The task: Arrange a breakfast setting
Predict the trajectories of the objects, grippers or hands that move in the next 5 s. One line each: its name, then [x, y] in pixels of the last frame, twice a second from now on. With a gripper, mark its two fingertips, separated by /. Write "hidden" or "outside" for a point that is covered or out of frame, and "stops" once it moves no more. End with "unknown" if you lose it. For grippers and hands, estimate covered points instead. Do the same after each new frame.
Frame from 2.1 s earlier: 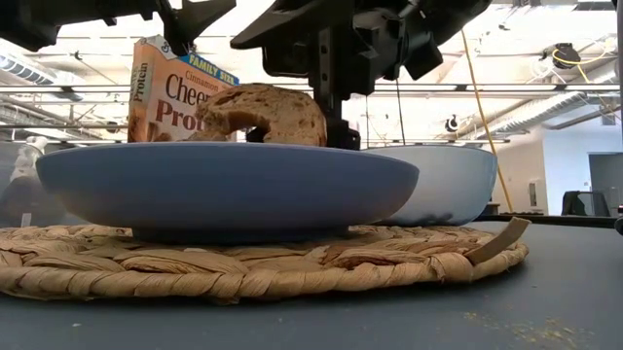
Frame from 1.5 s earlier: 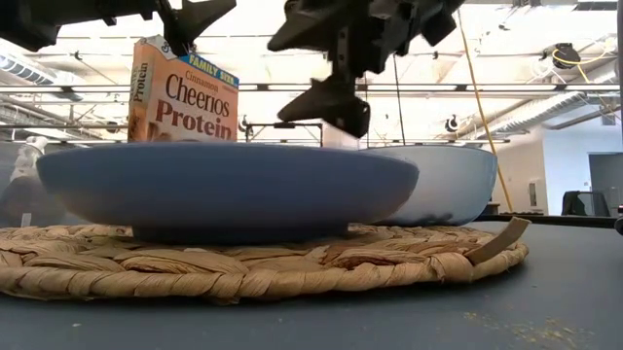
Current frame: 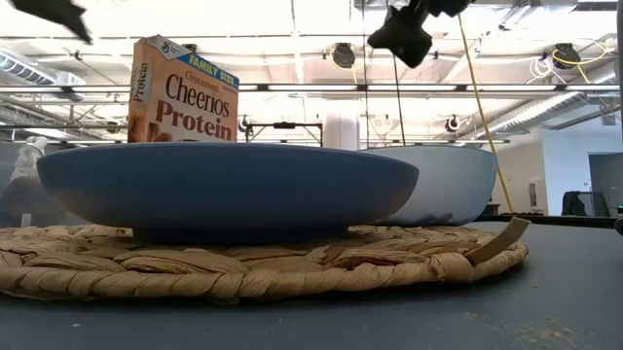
red strawberry: [26, 201] [26, 201] [26, 201] [26, 201] [26, 201] [26, 201] [26, 201] [28, 201] [28, 201] [67, 152] [117, 90]
robot's left gripper: [94, 48]/[137, 1] [35, 91]/[95, 81] [2, 142]/[69, 152] outside/[68, 182] outside/[75, 197] outside/[76, 200] outside/[72, 218] [7, 210]/[60, 218] [8, 209]/[57, 218] [5, 183]/[52, 185] [35, 92]/[85, 72]
robot's right gripper: outside/[371, 39] outside/[358, 31] outside/[357, 30] outside/[353, 23] stops

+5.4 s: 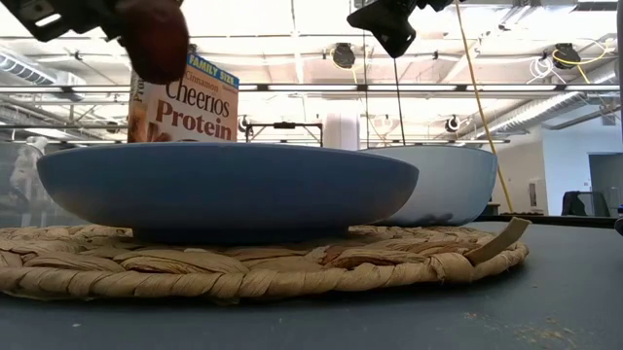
red strawberry: [156, 40] [209, 67] [228, 91] [231, 92] [270, 95] [279, 128] [276, 142] hidden hidden hidden hidden
robot's left gripper: [125, 31]/[176, 5] [187, 53]/[236, 35] [212, 78]/[255, 63] [214, 78]/[256, 66] [239, 80]/[282, 67] [268, 119]/[303, 107] [269, 147]/[306, 135] [281, 166]/[318, 151] [283, 165]/[319, 147] [276, 169]/[324, 144] [272, 163]/[323, 134]

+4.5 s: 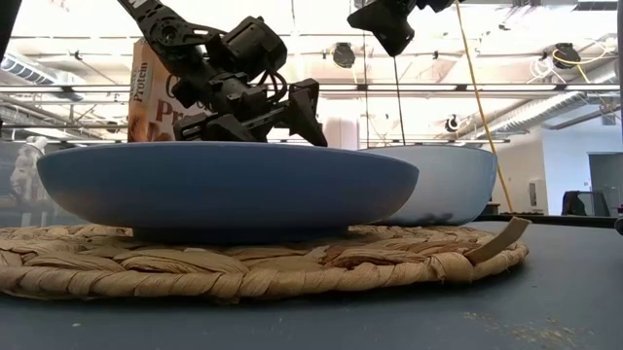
robot's left gripper: [276, 169]/[324, 144] [272, 163]/[323, 134] [294, 136]/[330, 101] [312, 133]/[335, 95] [311, 134]/[334, 95] [282, 161]/[316, 126] [267, 180]/[300, 151] [283, 194]/[313, 164] [294, 207]/[321, 176] [296, 215]/[323, 183] [298, 220]/[327, 188]

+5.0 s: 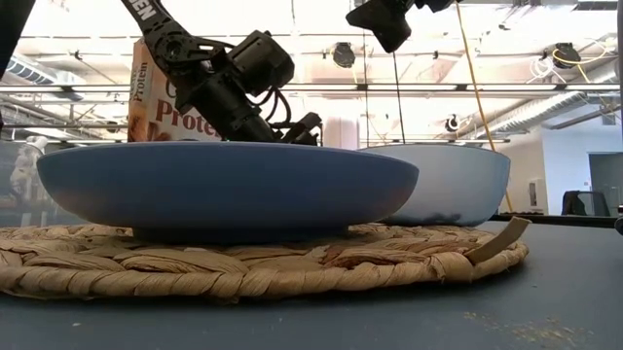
robot's left gripper: [298, 220]/[327, 188] [297, 220]/[324, 191] [300, 217]/[323, 192] [294, 207]/[319, 183] [278, 186]/[308, 161] [243, 128]/[277, 97] [77, 7]/outside outside outside outside outside
robot's right gripper: outside/[352, 22] outside/[352, 22] outside/[352, 22] outside/[353, 24] outside/[355, 27] outside/[360, 37] [378, 19]/[360, 57] [376, 3]/[357, 42] stops

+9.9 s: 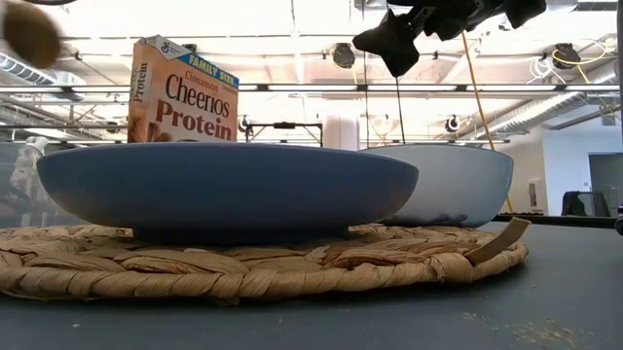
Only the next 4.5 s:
wooden spoon: [21, 23] [173, 47] [265, 93] [313, 96] [318, 95] [319, 94] [333, 89] [402, 69] [501, 86] [564, 121]
robot's left gripper: outside [107, 20]/[109, 16] [227, 104]/[229, 102] [298, 117]/[300, 114] [298, 118]/[300, 115] [296, 120]/[304, 112] [300, 120]/[308, 112] stops
robot's right gripper: [376, 1]/[357, 40] [363, 12]/[354, 55] [341, 41]/[348, 76] [343, 56]/[352, 86] [346, 66]/[350, 78] [347, 71]/[348, 73] [356, 68]/[357, 70] [399, 56]/[399, 58] [471, 50]/[471, 52] [499, 80]/[498, 82]

